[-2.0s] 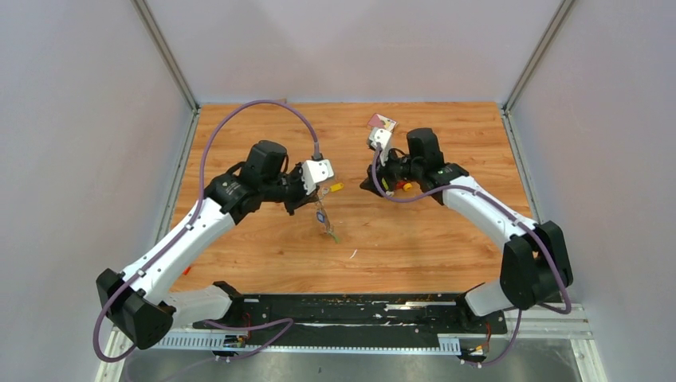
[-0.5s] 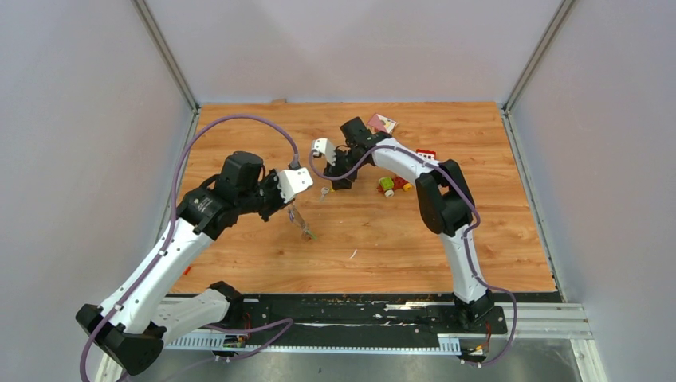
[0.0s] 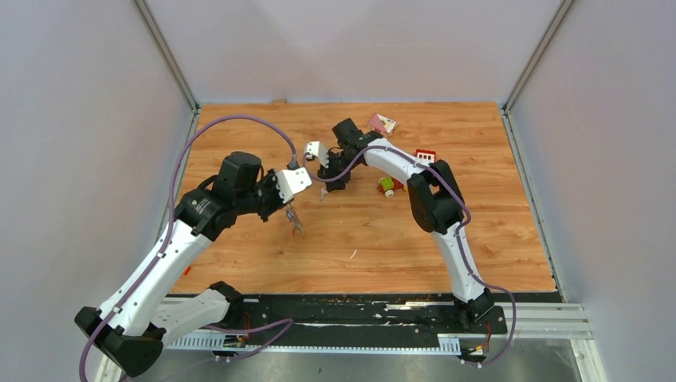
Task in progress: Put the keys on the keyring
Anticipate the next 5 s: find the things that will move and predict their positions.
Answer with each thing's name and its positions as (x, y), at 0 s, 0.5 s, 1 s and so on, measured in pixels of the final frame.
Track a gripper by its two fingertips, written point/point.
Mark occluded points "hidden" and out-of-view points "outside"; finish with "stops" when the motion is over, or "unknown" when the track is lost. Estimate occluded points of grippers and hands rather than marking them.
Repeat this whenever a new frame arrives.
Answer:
large metal keyring with tagged keys: (293, 217) (293, 219) (295, 219) (293, 218) (294, 222) (293, 222) (293, 223) (295, 221) (304, 215) (327, 214) (339, 215)
key with yellow tag: (331, 191) (331, 191) (331, 191) (331, 191) (331, 191) (331, 191) (331, 191) (332, 189) (353, 187) (355, 199) (351, 208)
robot's left gripper: (287, 199)/(287, 199) (287, 199)/(287, 199) (287, 199)/(287, 199) (287, 199)/(287, 199) (287, 199)/(287, 199) (286, 201)/(286, 201) (286, 202)/(286, 202) (286, 201)/(286, 201) (296, 198)/(296, 198) (327, 189)/(327, 189) (340, 195)/(340, 195)
robot's right gripper: (329, 190)/(330, 180) (329, 190)/(329, 186) (329, 188)/(329, 186) (329, 188)/(329, 186) (329, 189)/(329, 186) (329, 188)/(329, 186) (330, 188)/(330, 187) (332, 190)/(332, 189) (347, 177)/(347, 177) (356, 196)/(356, 195) (350, 196)/(350, 195)

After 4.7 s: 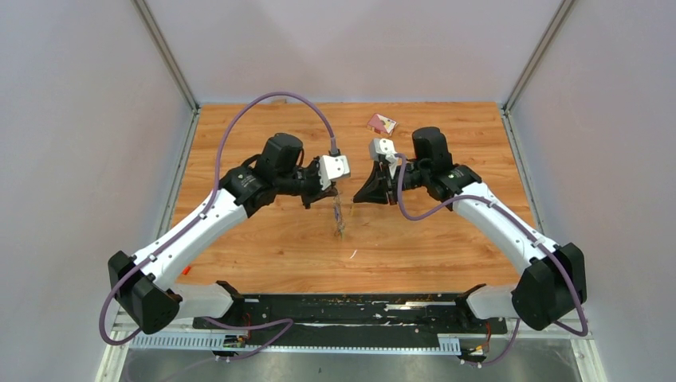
robot's left gripper: (337, 193)/(337, 193) (341, 198)/(341, 198) (341, 197)/(341, 197) (340, 198)/(340, 198) (340, 198)/(340, 198) (340, 199)/(340, 199) (339, 200)/(339, 200) (336, 202)/(336, 202) (336, 203)/(336, 203) (338, 208)/(338, 208) (341, 210)/(341, 210)
robot's right gripper: (353, 199)/(353, 198) (346, 198)/(346, 198) (345, 199)/(345, 198) (345, 198)/(345, 197) (344, 197)/(344, 196) (343, 197)/(343, 196) (342, 196)/(342, 196) (342, 197)/(342, 197) (343, 198)/(343, 198) (343, 206)/(343, 204) (351, 212)/(349, 201)

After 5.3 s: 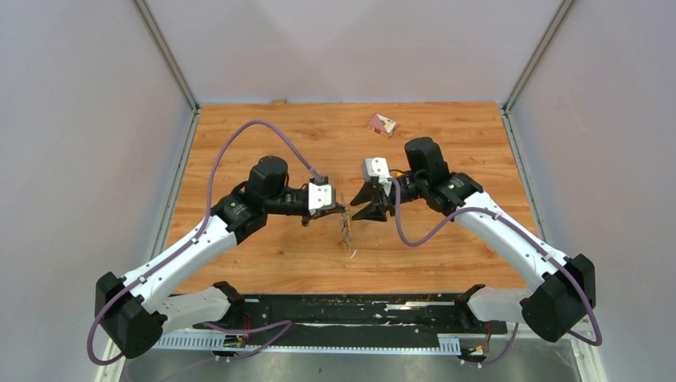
large metal keyring with tagged keys: (346, 227) (346, 233) (346, 232) (347, 231) (351, 229) (355, 229) (354, 231) (354, 232) (352, 233) (346, 237) (351, 246)
key with yellow tag: (348, 219) (348, 222) (349, 223) (349, 223) (353, 223) (356, 225) (355, 225) (355, 226) (354, 226) (349, 228) (344, 248)

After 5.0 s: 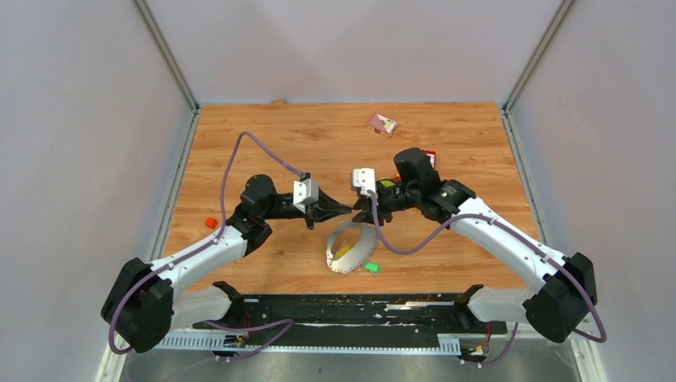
large metal keyring with tagged keys: (352, 247) (350, 249) (350, 249) (350, 249) (350, 249) (348, 240) (326, 216) (335, 226) (357, 227) (347, 224) (335, 221)
key with yellow tag: (343, 250) (299, 276) stops
robot's left gripper: (351, 210)/(351, 210) (336, 212)/(336, 212) (292, 215)/(293, 227) (261, 215)/(264, 233) (261, 214)/(264, 232) (278, 208)/(280, 227) (327, 185)/(328, 200) (340, 196)/(340, 206) (341, 201)/(341, 209) (343, 207)/(343, 207) (341, 213)/(341, 213)
robot's right gripper: (352, 219)/(352, 210) (364, 218)/(364, 207) (352, 247)/(349, 233) (328, 262)/(325, 250) (325, 260)/(324, 255) (330, 235)/(329, 234) (339, 205)/(339, 204) (342, 210)/(342, 209) (343, 206)/(343, 205) (343, 206)/(343, 205) (350, 209)/(350, 199)

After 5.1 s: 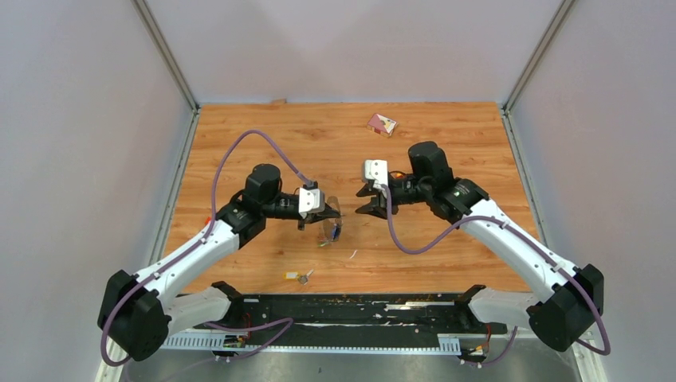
large metal keyring with tagged keys: (332, 221) (347, 228) (334, 220) (331, 228) (334, 226) (333, 227) (336, 228) (337, 227) (337, 225) stops
robot's left gripper: (340, 215)/(340, 215) (339, 208)/(339, 208) (329, 204)/(329, 204) (331, 209)/(331, 209) (332, 211)/(332, 211) (332, 211)/(332, 211) (336, 201)/(337, 203) stops
robot's right gripper: (355, 211)/(355, 197) (355, 214)/(354, 200) (346, 207)/(347, 197) (337, 211)/(337, 202) (334, 211)/(334, 206) (333, 211)/(333, 210) (335, 206)/(335, 206) stops

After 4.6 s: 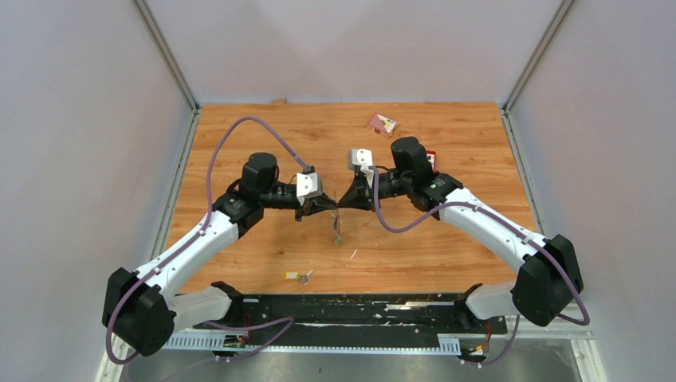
large metal keyring with tagged keys: (337, 225) (333, 219) (317, 202) (298, 187) (292, 184) (293, 185) stops
robot's left gripper: (336, 205)/(336, 205) (335, 204)/(335, 204) (313, 185)/(313, 185) (290, 166)/(290, 166) (288, 167)/(288, 167) (288, 169)/(288, 169) (288, 170)/(288, 170) (288, 171)/(288, 171) stops
robot's right gripper: (337, 205)/(337, 204) (338, 207)/(338, 200) (341, 222)/(340, 201) (319, 275)/(313, 257) (301, 278)/(294, 264) (303, 286)/(296, 276) (298, 280)/(296, 276) (299, 273)/(298, 273) (311, 266)/(311, 265) (303, 268)/(297, 255) (303, 274)/(299, 265)

